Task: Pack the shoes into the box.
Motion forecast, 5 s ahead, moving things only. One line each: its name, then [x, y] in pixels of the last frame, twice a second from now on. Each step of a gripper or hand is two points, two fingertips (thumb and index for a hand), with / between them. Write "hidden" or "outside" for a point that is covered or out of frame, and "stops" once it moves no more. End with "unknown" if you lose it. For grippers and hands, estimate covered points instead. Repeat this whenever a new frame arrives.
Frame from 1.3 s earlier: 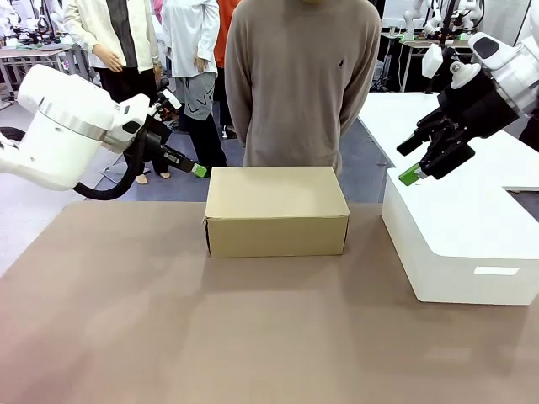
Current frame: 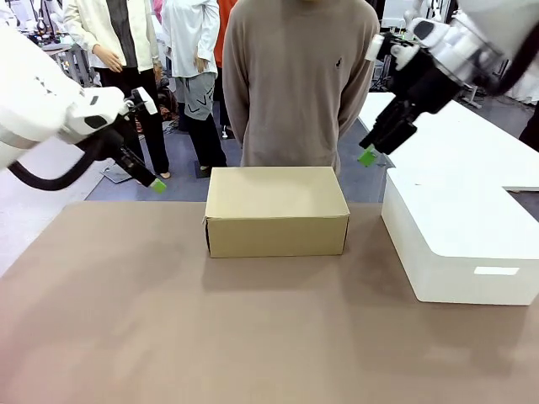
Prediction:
robot's left gripper: [163, 187]/[152, 175] [150, 168]/[138, 151] stops
robot's right gripper: [365, 148]/[364, 163] [339, 144]/[337, 149] [322, 147]/[322, 147] [324, 143]/[324, 143] [311, 147]/[310, 147] [288, 151]/[288, 152] [284, 170]/[284, 170] [282, 187]/[282, 187] [280, 176]/[280, 176] [290, 169]/[290, 169] [314, 180]/[313, 180]

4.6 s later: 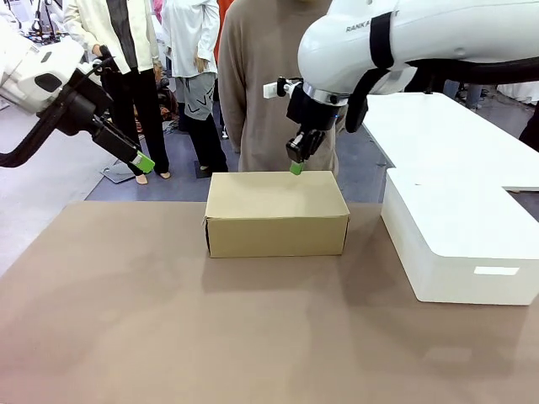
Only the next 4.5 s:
brown cardboard shoe box: [277, 215] [277, 215] [277, 215] [307, 173] [356, 104] [408, 110] [433, 137] [436, 145] stops
hand on the left: outside outside [216, 181]/[205, 209] [249, 145]/[246, 174] [305, 86]/[316, 116] [383, 100]/[402, 124] [421, 136]/[440, 152] [420, 154]/[438, 163] [326, 179]/[320, 191] [331, 193]/[323, 202]
robot's right gripper: [294, 172]/[294, 172] [319, 181]/[319, 181] [353, 182]/[343, 191] [368, 184]/[347, 204] stops

